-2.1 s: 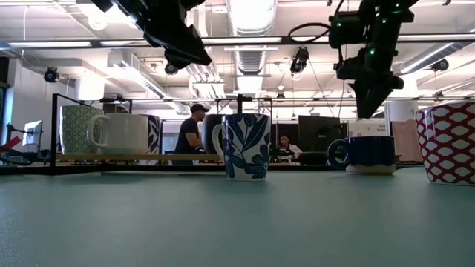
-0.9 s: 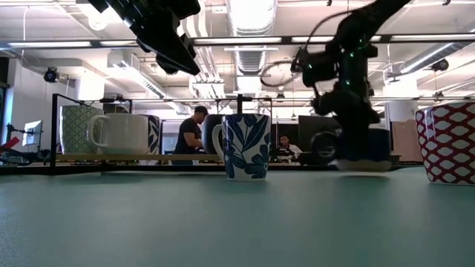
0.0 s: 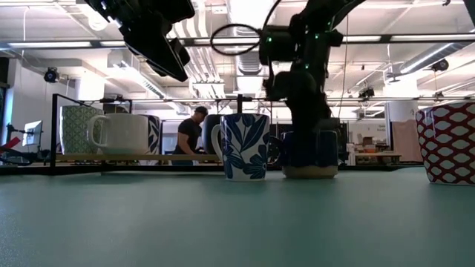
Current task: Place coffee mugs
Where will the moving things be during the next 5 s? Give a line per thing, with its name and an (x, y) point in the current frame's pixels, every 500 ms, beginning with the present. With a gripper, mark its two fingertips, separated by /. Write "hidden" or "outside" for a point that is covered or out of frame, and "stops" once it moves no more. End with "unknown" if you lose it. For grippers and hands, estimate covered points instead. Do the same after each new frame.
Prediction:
red and white patterned mug: (452, 144) (452, 144) (452, 144) (452, 144) (435, 141) (361, 129) (321, 133) (288, 139) (259, 143) (212, 135) (206, 143)
white mug with blue flowers: (242, 148) (242, 148) (242, 148) (242, 148) (242, 148) (242, 148) (242, 148) (239, 148) (234, 148) (207, 147) (201, 146)
robot's left gripper: (184, 79)/(180, 74) (186, 78)/(182, 73) (197, 78)/(193, 74) (197, 76)/(194, 72) (197, 76)/(194, 72) (194, 79)/(191, 74) (192, 89)/(191, 85) (176, 91)/(176, 88) (175, 75)/(174, 72) (170, 69)/(169, 65) (162, 65)/(162, 61)
robot's right gripper: (296, 142)/(298, 143) (320, 102)/(323, 106) (404, 90)/(408, 91) (444, 115)/(447, 113) (432, 133)/(432, 133) (350, 111)/(350, 111) (314, 113)/(314, 113) (289, 122)/(289, 122) (258, 128)/(258, 128) (216, 118)/(215, 118) (210, 127)/(209, 128)

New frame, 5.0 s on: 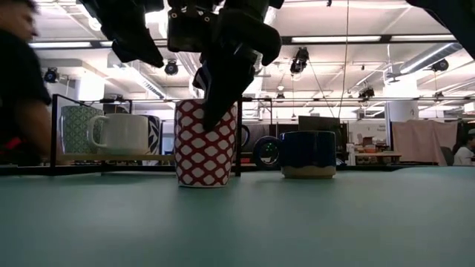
red and white patterned mug: (206, 143) (212, 143) (218, 142) (220, 142) (220, 142) (220, 142) (220, 142) (220, 142) (222, 143) (231, 144) (232, 144)
robot's left gripper: (162, 65)/(162, 61) (158, 69)/(157, 65) (155, 65)/(153, 60) (168, 59)/(162, 53) (193, 77)/(186, 72) (182, 76)/(175, 72) (185, 76)/(177, 71) (196, 79)/(189, 76) (197, 106)/(190, 106) (197, 92)/(190, 91) (210, 108)/(204, 108)
robot's right gripper: (210, 127)/(209, 128) (243, 107)/(238, 110) (267, 71)/(265, 76) (329, 64)/(328, 71) (377, 69)/(374, 76) (399, 108)/(396, 111) (384, 95)/(381, 97) stops

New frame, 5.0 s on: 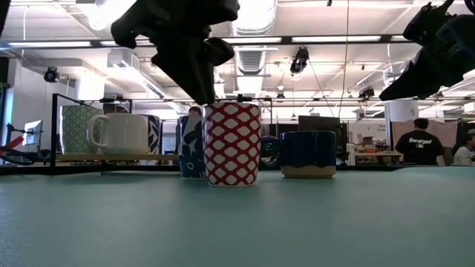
red and white patterned mug: (232, 144) (233, 144) (234, 144) (234, 143) (245, 105) (230, 59) (207, 56) (195, 78) (186, 104) (180, 123) (179, 131)
robot's left gripper: (210, 108)/(204, 108) (218, 111)/(212, 111) (223, 111)/(217, 111) (224, 121)/(220, 121) (235, 79)/(234, 79) (226, 25)/(226, 24) (202, 35)/(202, 35) (181, 67)/(181, 67) (174, 100)/(174, 100) (174, 113)/(173, 113) (173, 120)/(172, 120)

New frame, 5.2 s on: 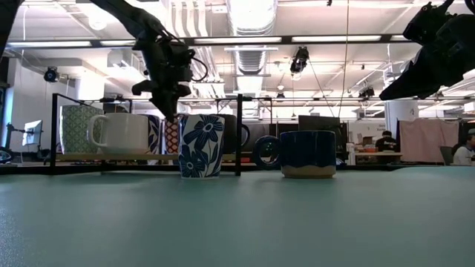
robot's left gripper: (174, 121)/(173, 121) (175, 121)/(174, 121) (176, 119)/(173, 119) (173, 106)/(171, 106) (180, 87)/(177, 87) (184, 79)/(180, 77) (197, 80)/(193, 77) (198, 89)/(192, 85) (200, 113)/(194, 112) (202, 124)/(198, 124) (204, 123)/(203, 123)

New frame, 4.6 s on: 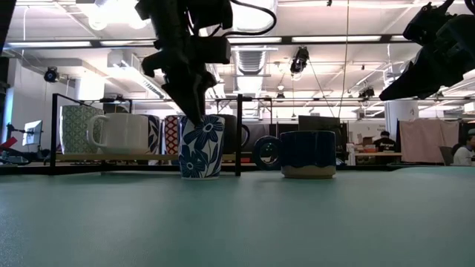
white mug with blue flowers: (201, 146) (206, 144) (196, 132) (188, 128) (181, 127) (174, 128) stops
robot's left gripper: (202, 124)/(198, 124) (205, 121)/(205, 121) (193, 111)/(193, 111) (183, 103)/(183, 103) (176, 111)/(176, 111) (161, 111)/(160, 111) (158, 112)/(158, 112) (160, 111)/(159, 111) (162, 111)/(160, 111) (169, 96)/(162, 95) (197, 86)/(190, 84)

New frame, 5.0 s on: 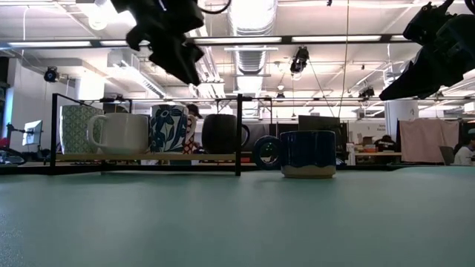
dark blue mug with ring handle: (298, 154) (298, 154) (298, 154) (298, 154) (298, 154) (298, 154) (298, 154) (299, 154) (294, 153) (264, 151) (235, 149)
robot's left gripper: (197, 86)/(190, 84) (226, 94)/(221, 93) (250, 105)/(248, 104) (273, 123)/(275, 123) (272, 126)/(277, 127) (265, 133)/(271, 135) (259, 143)/(266, 146) (258, 148)/(263, 150) (259, 152)/(261, 152) (226, 142)/(228, 142) (190, 136)/(192, 136)

